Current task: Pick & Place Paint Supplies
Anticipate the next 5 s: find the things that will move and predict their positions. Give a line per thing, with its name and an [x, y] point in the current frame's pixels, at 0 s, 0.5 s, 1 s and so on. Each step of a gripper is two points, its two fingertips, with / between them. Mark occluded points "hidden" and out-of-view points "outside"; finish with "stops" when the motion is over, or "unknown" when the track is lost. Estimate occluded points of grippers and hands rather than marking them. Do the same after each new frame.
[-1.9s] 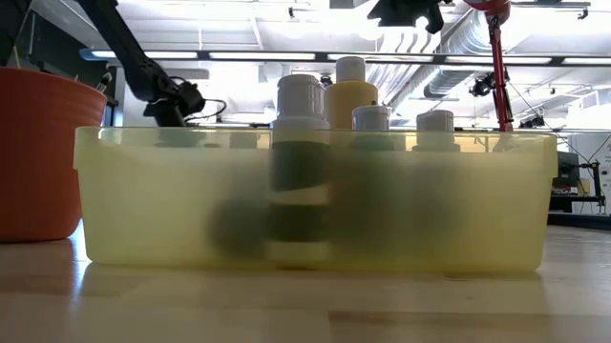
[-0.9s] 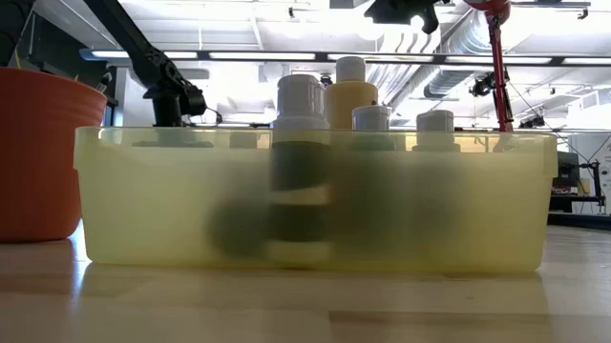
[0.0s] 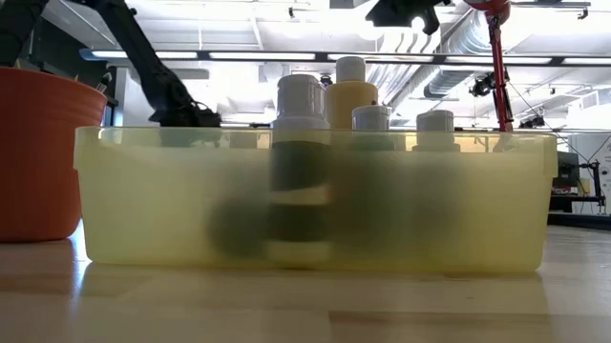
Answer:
robot's left gripper: [182, 208]/[182, 208] [147, 208]/[147, 208] [136, 202]/[136, 202] [133, 205]/[133, 205] [146, 207]/[146, 207] [210, 204]/[210, 204] [247, 180]/[247, 180] [254, 175]/[254, 175] [260, 190]/[260, 190] [265, 197]/[265, 197] [272, 204]/[272, 204]

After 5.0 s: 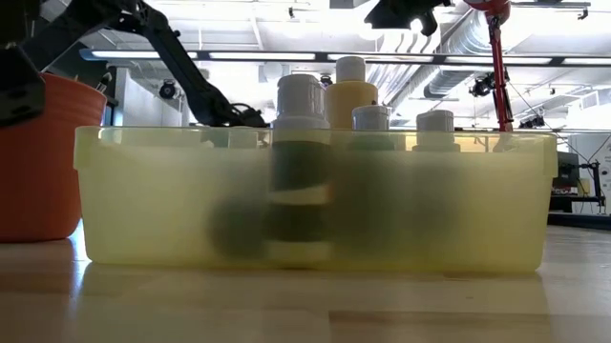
robot's left gripper: [272, 204]/[272, 204] [263, 213]/[263, 213] [264, 215]/[264, 215] [247, 180]/[247, 180] [218, 186]/[218, 186] [219, 189]/[219, 189] [219, 199]/[213, 200] [221, 204]/[215, 204] [223, 210]/[217, 211] [217, 219]/[211, 220] [214, 220]/[214, 220]
robot's right gripper: [366, 21]/[372, 25] [366, 21]/[372, 25] [366, 21]/[371, 25] [366, 21]/[371, 26] [367, 26]/[372, 30] [368, 31]/[373, 35] stops

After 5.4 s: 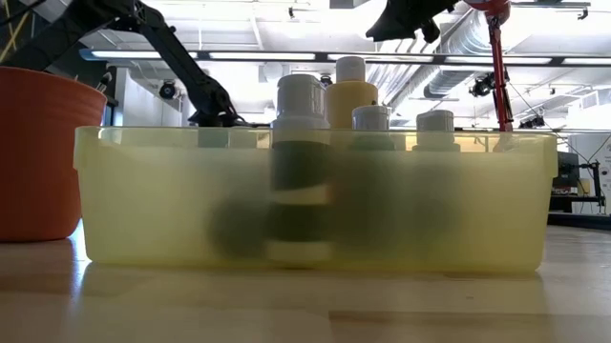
robot's left gripper: [210, 217]/[210, 217] [225, 182]/[224, 182] [255, 150]/[255, 150] [285, 125]/[285, 125] [295, 122]/[295, 122] [301, 118]/[301, 118] [303, 118]/[303, 118] [306, 117]/[306, 117] [314, 112]/[313, 113] [299, 108]/[297, 114] [264, 133]/[264, 132]
robot's right gripper: [369, 34]/[374, 38] [364, 29]/[367, 33] [338, 69]/[345, 72] [330, 106]/[337, 106] [334, 110]/[340, 109] [344, 121]/[350, 120] [348, 121]/[349, 121] [348, 121]/[348, 121] [350, 122]/[350, 122] [356, 114]/[356, 114] [364, 114]/[364, 114]

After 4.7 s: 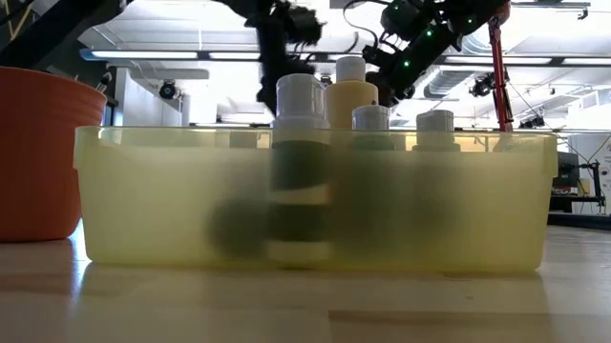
robot's left gripper: [283, 113]/[281, 119] [266, 129]/[267, 123] [258, 76]/[258, 68] [298, 25]/[300, 21] outside outside outside outside outside outside outside
robot's right gripper: [362, 116]/[362, 116] [366, 109]/[367, 109] [370, 95]/[370, 95] [351, 60]/[351, 60] outside outside outside outside outside stops

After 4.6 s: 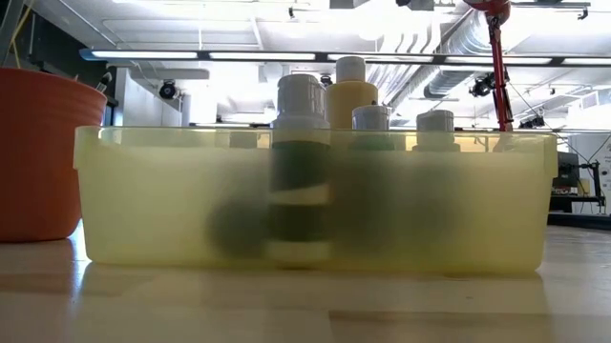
thin dark paintbrush: hidden hidden hidden hidden hidden hidden [82, 10] [110, 30] [138, 49] [126, 59] [103, 66]
robot's left gripper: outside outside outside outside outside outside outside outside [166, 29]/[166, 28] [138, 12]/[137, 11] outside
robot's right gripper: outside outside outside outside [348, 10]/[353, 19] [331, 34]/[336, 42] [331, 35]/[335, 43] [331, 34]/[335, 43] [332, 36]/[337, 44] stops

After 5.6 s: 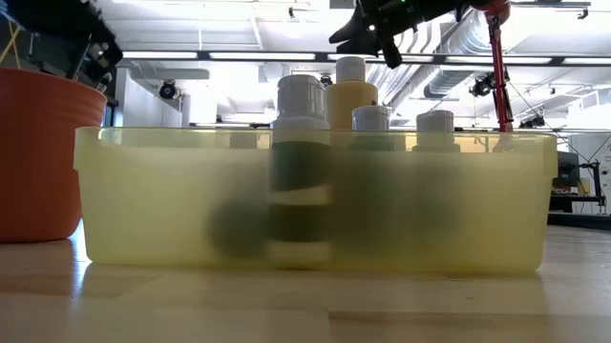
thin dark paintbrush: [76, 74] [72, 98] [69, 117] stops
robot's left gripper: [110, 32]/[109, 31] [108, 61]/[106, 59] [120, 47]/[105, 27] outside outside outside outside outside outside outside [255, 32]/[255, 31]
robot's right gripper: [333, 40]/[338, 48] [333, 40]/[338, 48] [334, 45]/[338, 53] [328, 21]/[330, 31] outside outside outside outside outside outside outside

